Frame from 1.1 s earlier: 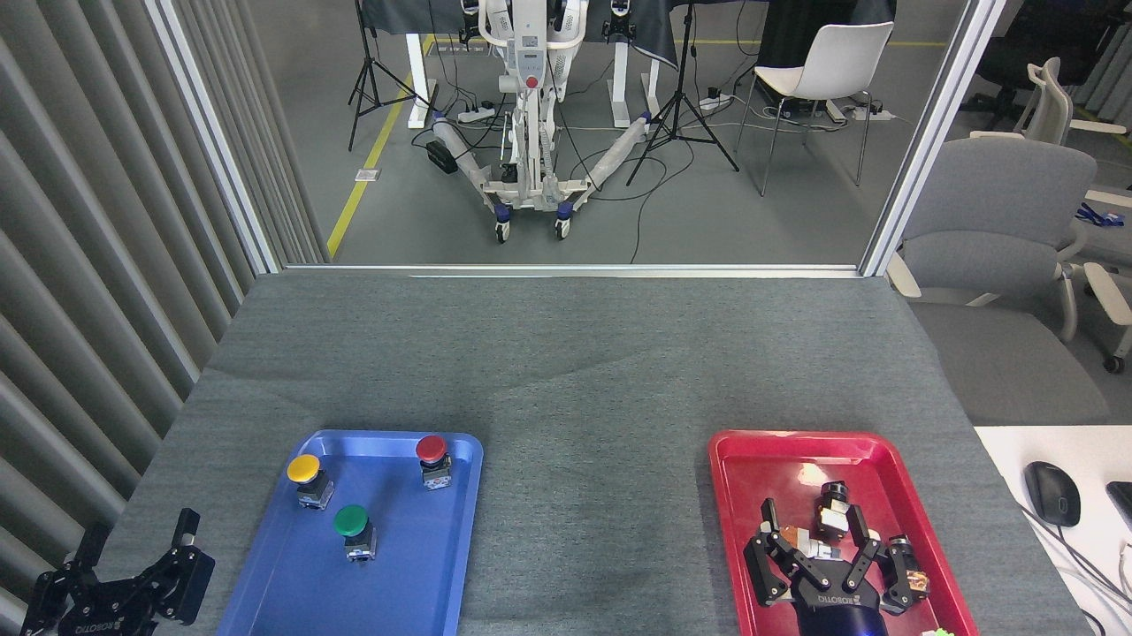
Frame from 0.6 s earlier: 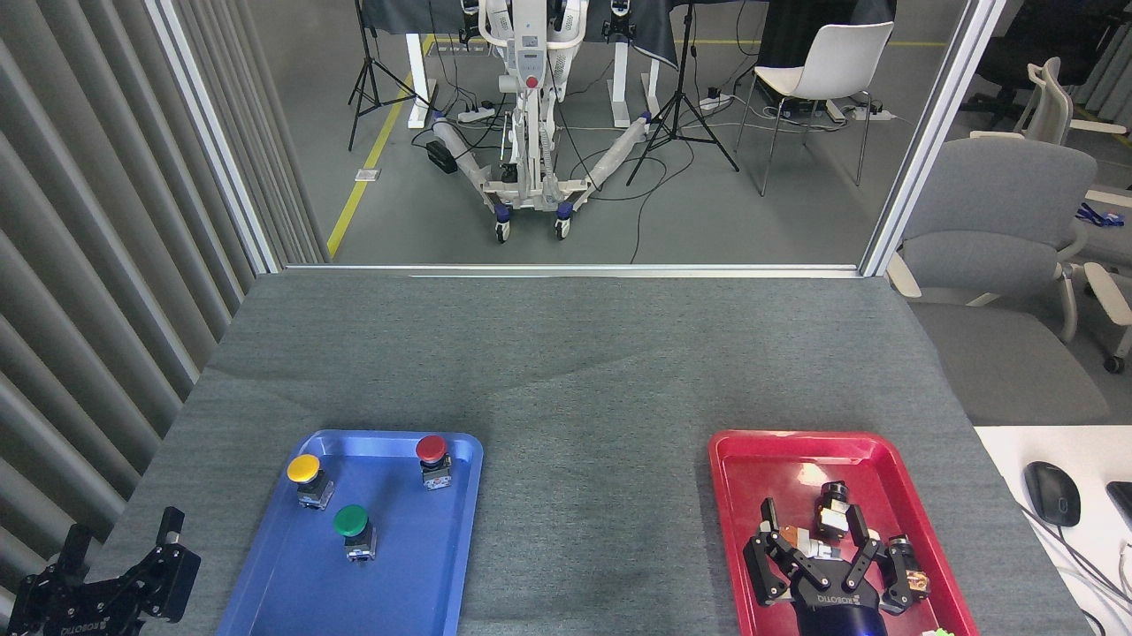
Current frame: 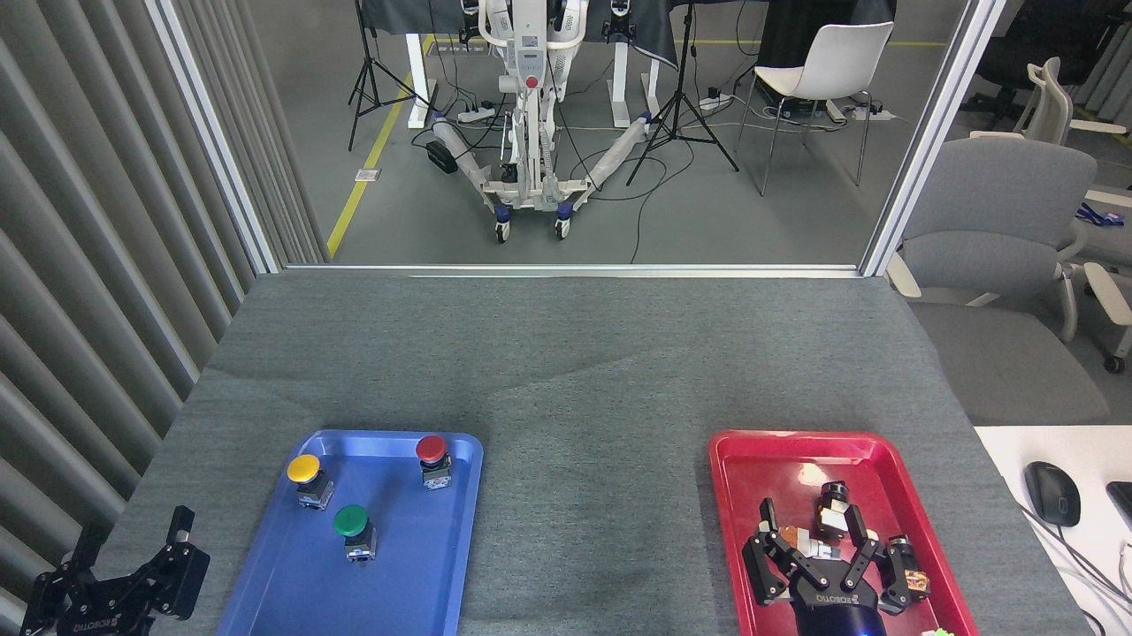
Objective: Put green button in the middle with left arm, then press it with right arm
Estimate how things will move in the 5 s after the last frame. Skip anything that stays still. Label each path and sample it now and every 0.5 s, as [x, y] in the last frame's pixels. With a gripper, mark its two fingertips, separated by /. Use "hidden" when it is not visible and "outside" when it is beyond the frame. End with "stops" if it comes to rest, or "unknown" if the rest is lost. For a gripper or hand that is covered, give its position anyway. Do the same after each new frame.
green push button: [356, 532] [356, 532] [356, 532] [356, 532] [356, 532] [356, 532] [356, 532] [349, 530] [377, 507] [483, 484] [591, 500]
robot's left gripper: [93, 517]/[175, 501] [97, 515]/[178, 501] [104, 515]/[185, 503] [106, 516]/[186, 504] [232, 514]/[306, 527] [321, 534]/[390, 543] [315, 531]/[383, 532] [323, 506]/[362, 506] [360, 496]/[360, 496] [525, 445]/[525, 445] [600, 477]/[600, 477]
robot's right gripper: [847, 505]/[768, 500] [847, 507]/[768, 502] [859, 508]/[779, 502] [868, 508]/[787, 501] stops

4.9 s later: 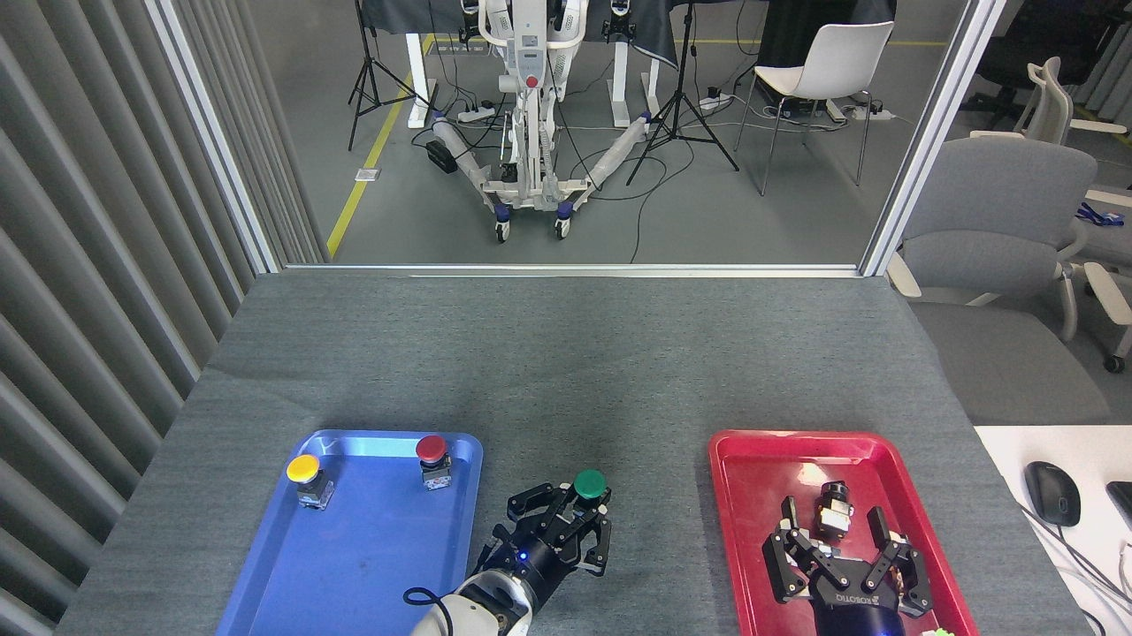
robot's left gripper: [598, 475]/[598, 475] [607, 484]/[610, 485] [600, 484]/[615, 493] [576, 476]/[623, 501] [582, 472]/[641, 500] [362, 448]/[436, 461] [211, 468]/[291, 472] [219, 468]/[296, 474] [224, 455]/[300, 462] [223, 454]/[299, 460] [225, 446]/[301, 453]
robot's right gripper: [870, 507]/[789, 499] [876, 509]/[795, 500] [876, 508]/[796, 499] [878, 510]/[797, 501] [868, 509]/[789, 502] [741, 468]/[717, 470] [623, 484]/[623, 484] [606, 498]/[606, 498] [638, 461]/[595, 477] [761, 469]/[686, 478] [796, 480]/[720, 483]

